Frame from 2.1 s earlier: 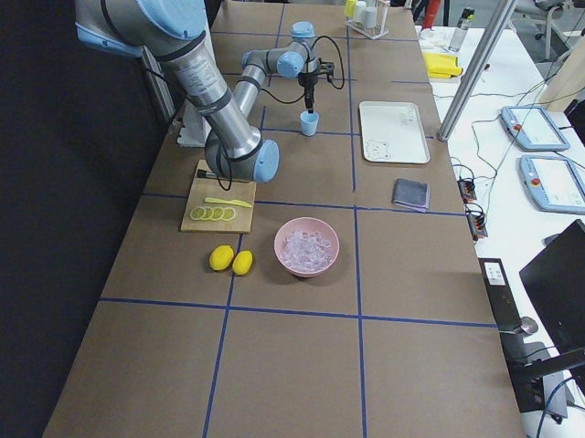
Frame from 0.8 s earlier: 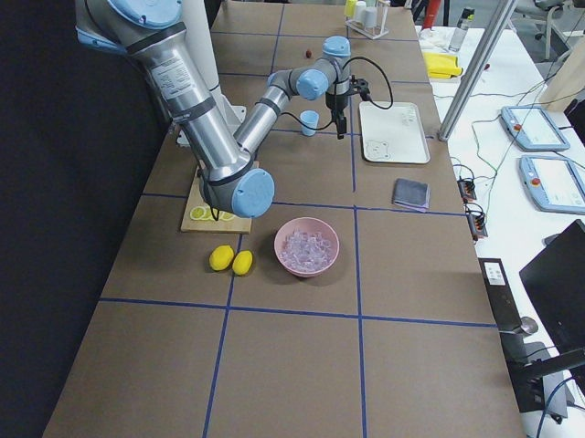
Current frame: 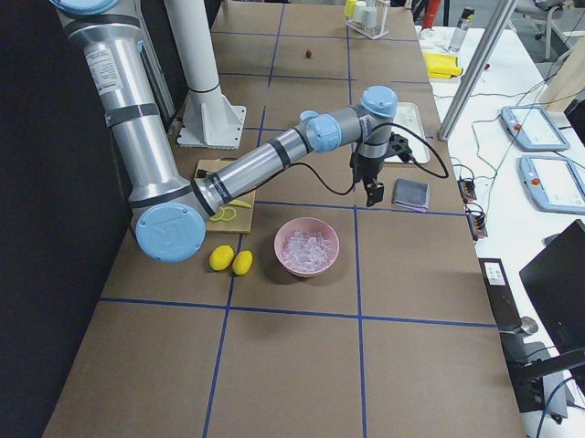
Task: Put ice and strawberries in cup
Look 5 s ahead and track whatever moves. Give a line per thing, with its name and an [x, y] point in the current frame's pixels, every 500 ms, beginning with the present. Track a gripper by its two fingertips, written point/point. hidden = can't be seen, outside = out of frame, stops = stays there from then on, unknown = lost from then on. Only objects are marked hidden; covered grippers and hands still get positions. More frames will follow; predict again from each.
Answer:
robot's left gripper: outside outside outside outside [331, 9]/[329, 17] [323, 26]/[322, 34] [319, 38]/[317, 47] [313, 46]/[311, 55] [311, 49]/[310, 55] [312, 50]/[311, 53] [312, 42]/[312, 45]
robot's right gripper: [357, 191]/[371, 214] [341, 256]/[355, 285] [321, 282]/[328, 315] stops

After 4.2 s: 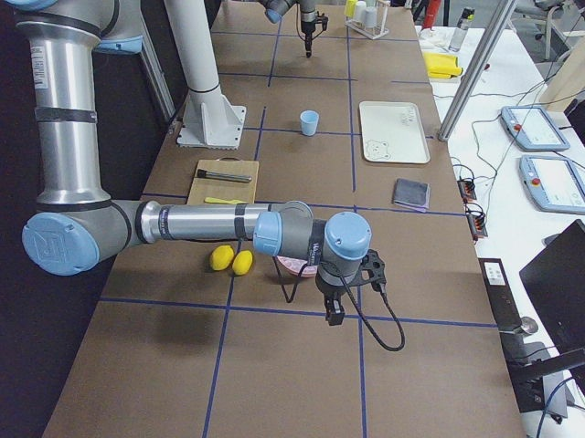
small red strawberry: [309, 54] [311, 51] [313, 48] [315, 45] [315, 60] [314, 77] [317, 89] [312, 104] hidden hidden hidden
robot's left gripper: [311, 51]/[311, 54] [312, 48]/[311, 51] [312, 39]/[312, 42] [318, 41]/[317, 44] [314, 58]/[313, 62] [318, 75]/[318, 79] [319, 91]/[320, 96] [313, 102]/[314, 106] [314, 109]/[315, 114] [315, 100]/[317, 113] [323, 69]/[321, 81]

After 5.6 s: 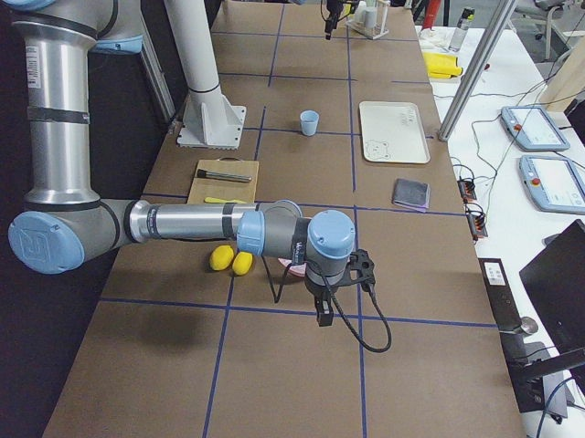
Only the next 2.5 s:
robot's left gripper: [335, 28]/[329, 39] outside/[330, 9] outside outside stops

